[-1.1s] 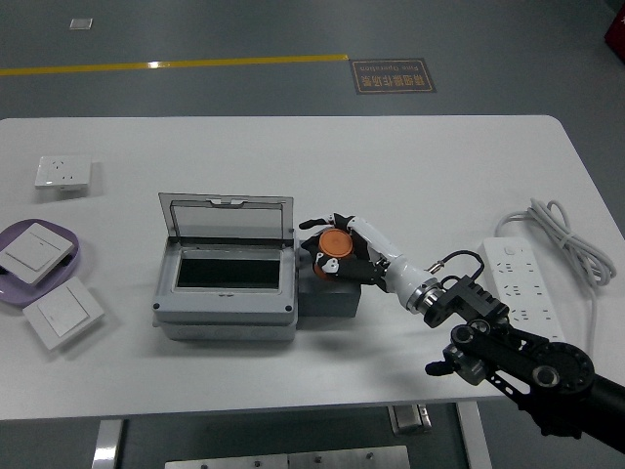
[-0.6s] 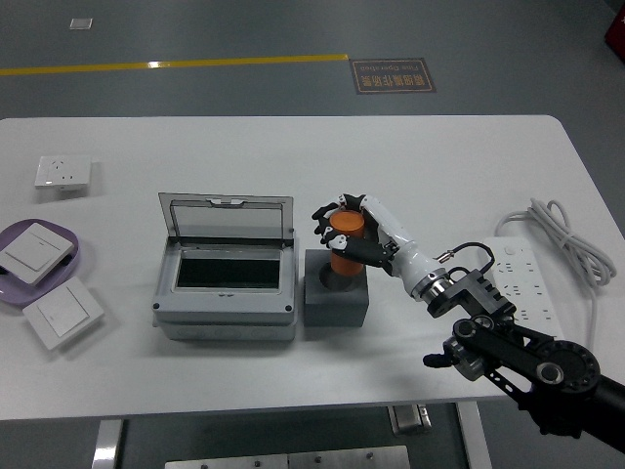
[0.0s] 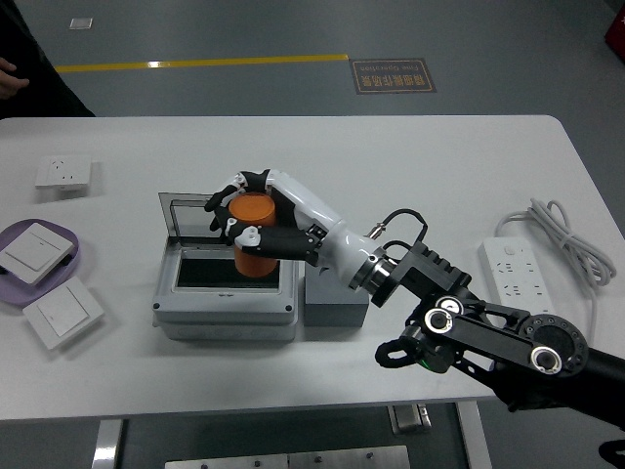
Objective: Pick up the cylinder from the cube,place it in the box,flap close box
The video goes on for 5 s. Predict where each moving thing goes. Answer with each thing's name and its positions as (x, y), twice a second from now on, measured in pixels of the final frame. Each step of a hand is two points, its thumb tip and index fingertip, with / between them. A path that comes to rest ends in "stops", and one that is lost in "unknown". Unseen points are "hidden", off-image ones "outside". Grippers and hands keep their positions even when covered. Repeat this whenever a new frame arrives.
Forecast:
orange cylinder: (254, 234) (213, 280) (229, 269) (238, 268) (244, 270) (244, 272) (243, 272) hidden hidden hidden hidden
grey box with transparent flap: (227, 270) (227, 270) (227, 270) (228, 269) (230, 269) (231, 269) (231, 269) (231, 269) (231, 275) (231, 281) (231, 281)
black and white robot hand: (217, 214)/(205, 207) (163, 282)/(154, 282) (190, 281)/(177, 261) (199, 283)/(182, 248) (188, 284)/(169, 241) (171, 264)/(156, 214) (185, 226)/(176, 179) (211, 207)/(211, 171) (215, 222)/(220, 192) (212, 254)/(212, 230) (242, 241)/(237, 222)
human hand on the left: (16, 67)/(28, 82) (103, 70)/(108, 82) (172, 144)/(156, 181) (196, 187)/(163, 235) (200, 193)/(165, 240) (194, 186)/(163, 234) (192, 182)/(163, 233) (203, 195)/(165, 247) (203, 198)/(164, 248) (195, 181)/(165, 225) (184, 151)/(166, 191)
human hand on the right: outside (307, 50)/(316, 46) (286, 157)/(313, 183) (266, 195)/(301, 238) (280, 201)/(302, 236) (279, 229)/(277, 261) (255, 230)/(260, 279) (268, 195)/(298, 247) (271, 195)/(299, 244) (278, 191)/(302, 230) (245, 155)/(259, 172)

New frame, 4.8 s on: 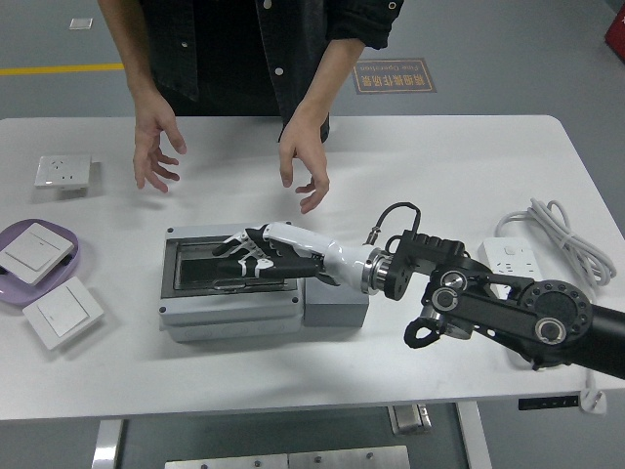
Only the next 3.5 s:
black and white robot hand: (216, 268)/(213, 253) (281, 200)/(273, 175) (414, 161)/(430, 133) (501, 131)/(533, 102) (509, 118)/(544, 91) (506, 115)/(539, 88) stops
human hand on the right: (287, 186)/(303, 212) (183, 108)/(193, 112) outside outside outside outside outside outside

